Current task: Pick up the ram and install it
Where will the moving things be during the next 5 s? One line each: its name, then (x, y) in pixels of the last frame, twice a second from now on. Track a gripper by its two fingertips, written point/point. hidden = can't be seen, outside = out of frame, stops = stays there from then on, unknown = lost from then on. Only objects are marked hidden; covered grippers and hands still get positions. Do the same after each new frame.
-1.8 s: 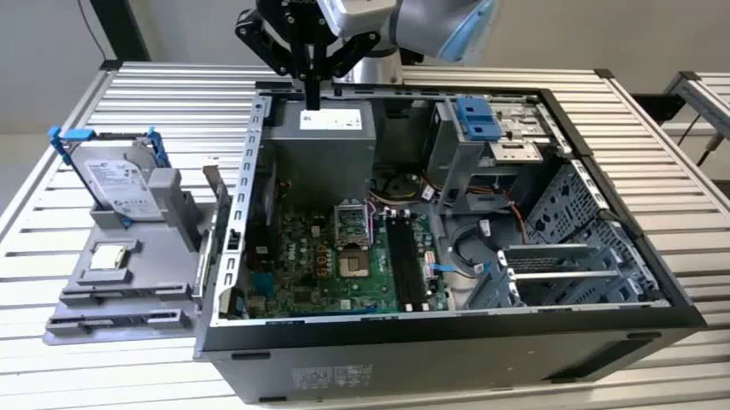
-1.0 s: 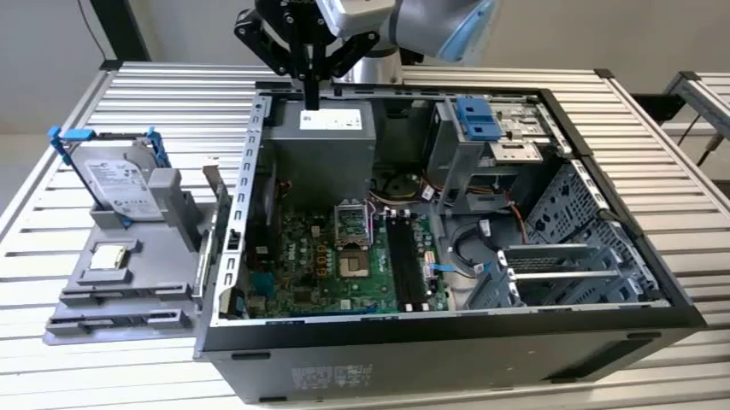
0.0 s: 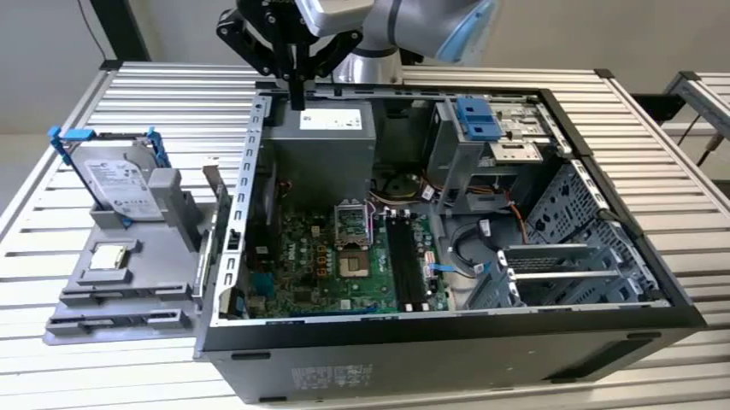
black robot gripper: (294, 109)/(301, 109) (292, 109)/(298, 109) (289, 109)/(296, 109) (286, 109)/(293, 109) (283, 109)/(290, 109) (276, 109)/(283, 109) (267, 109)/(274, 109) (258, 109)/(265, 109) (249, 109)/(255, 109) (236, 109)/(243, 109) (225, 109)/(232, 109)

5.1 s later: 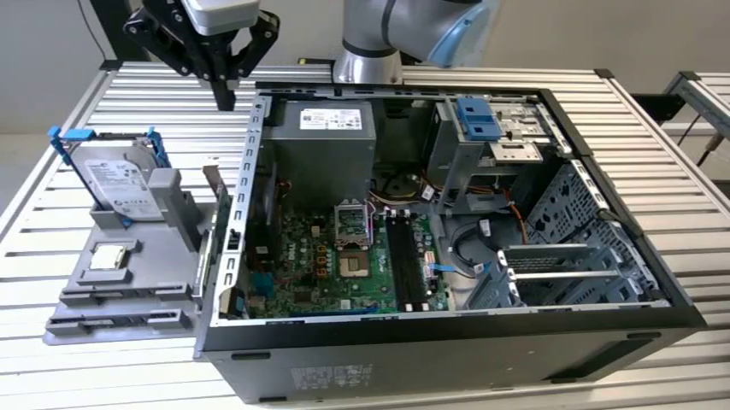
black robot gripper: (222, 109)/(229, 109) (211, 109)/(218, 109) (198, 109)/(205, 109) (182, 110)/(189, 110) (166, 110)/(173, 110) (150, 110)/(157, 110) (132, 110)/(140, 110) (112, 110)/(120, 110) (97, 110)/(105, 110) (89, 110)/(97, 110) (81, 110)/(89, 110)

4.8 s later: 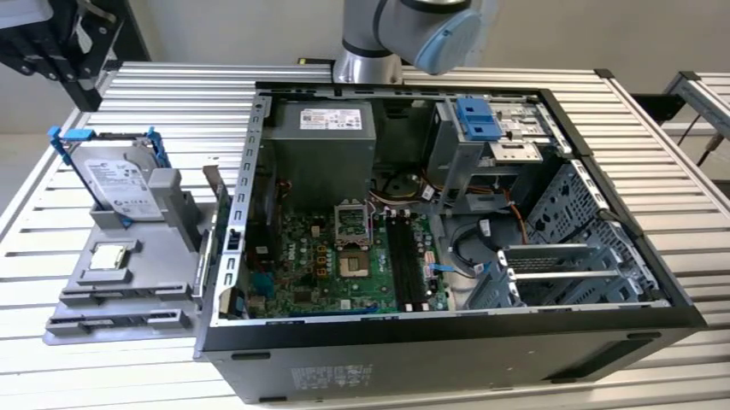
black robot gripper: (86, 110)/(94, 110) (73, 110)/(81, 110) (64, 111)/(72, 111) (60, 114)/(68, 114) (55, 116)/(63, 116) (48, 123)/(56, 123) (37, 136)/(45, 136) (25, 150)/(34, 150) (14, 163)/(24, 163) (5, 174)/(15, 174) outside

